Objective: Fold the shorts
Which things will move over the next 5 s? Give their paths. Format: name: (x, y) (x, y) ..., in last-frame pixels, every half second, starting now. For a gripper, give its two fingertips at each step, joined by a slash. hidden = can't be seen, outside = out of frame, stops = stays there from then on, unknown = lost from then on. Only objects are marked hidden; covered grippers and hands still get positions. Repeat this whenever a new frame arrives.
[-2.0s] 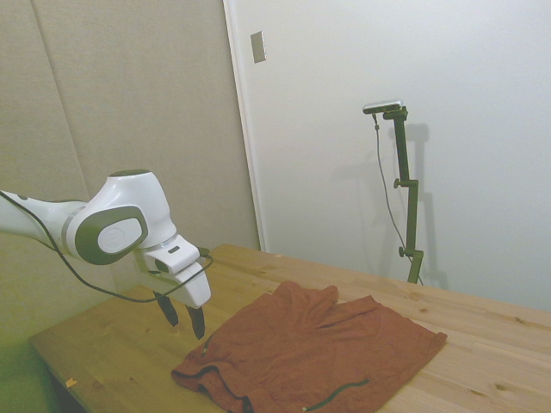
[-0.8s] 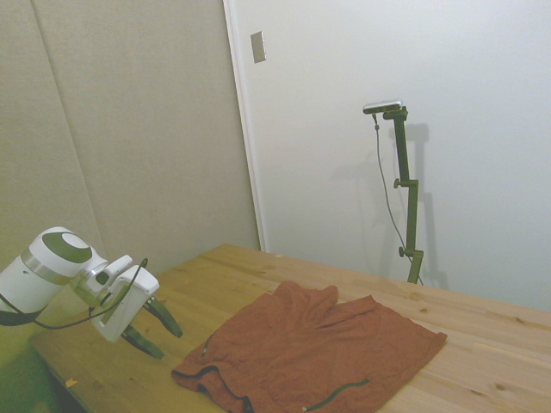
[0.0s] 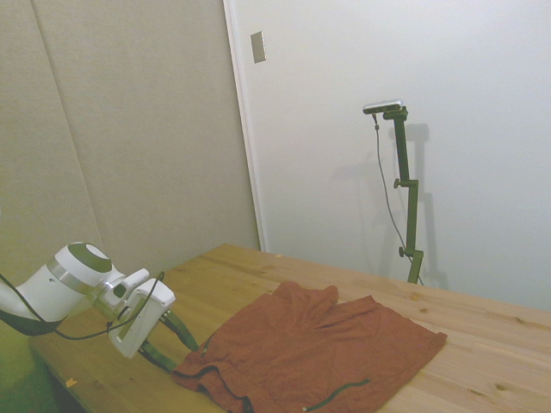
rust-red shorts: (312, 354) (312, 354) (312, 354) (312, 354) (312, 354) (312, 353) (316, 354) (321, 357) (324, 358) stops
gripper: (194, 348)/(177, 369) (194, 351)/(178, 370) (193, 363)/(184, 374) (190, 369)/(188, 372) (190, 349)/(190, 349) (203, 322)/(203, 322) (222, 331)/(221, 331) (262, 375)/(262, 375) (269, 410)/(269, 410) outside/(267, 404) (267, 339)/(245, 332)

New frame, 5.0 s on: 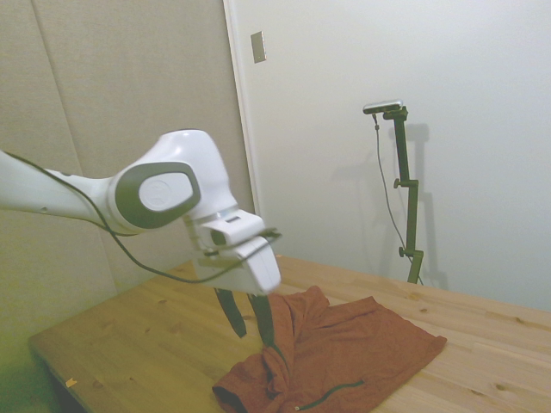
gripper: (267, 339)/(245, 332) (281, 308)/(259, 324) (254, 293)/(238, 316) (256, 303)/(240, 326) (271, 299)/(255, 321) (286, 298)/(270, 320) (287, 298)/(271, 320) (283, 307)/(274, 320) (280, 313)/(278, 316) (278, 310)/(278, 310) (294, 281)/(294, 281)

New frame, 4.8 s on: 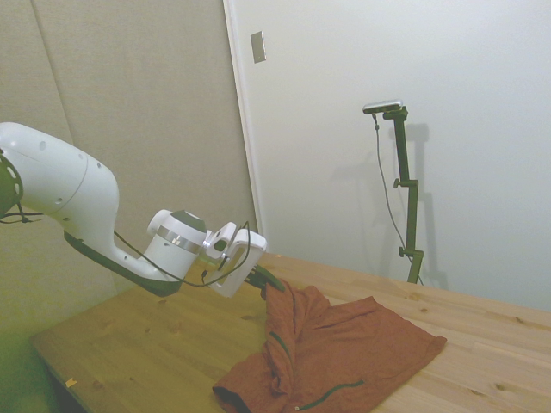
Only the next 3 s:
rust-red shorts: (327, 357) (329, 358) (331, 361) (337, 366) stops
gripper: (279, 291)/(279, 291) (316, 279)/(316, 279) (356, 286)/(356, 286) (400, 332)/(400, 332) (477, 373)/(465, 370) (386, 311)/(361, 305) (250, 316)/(222, 300)

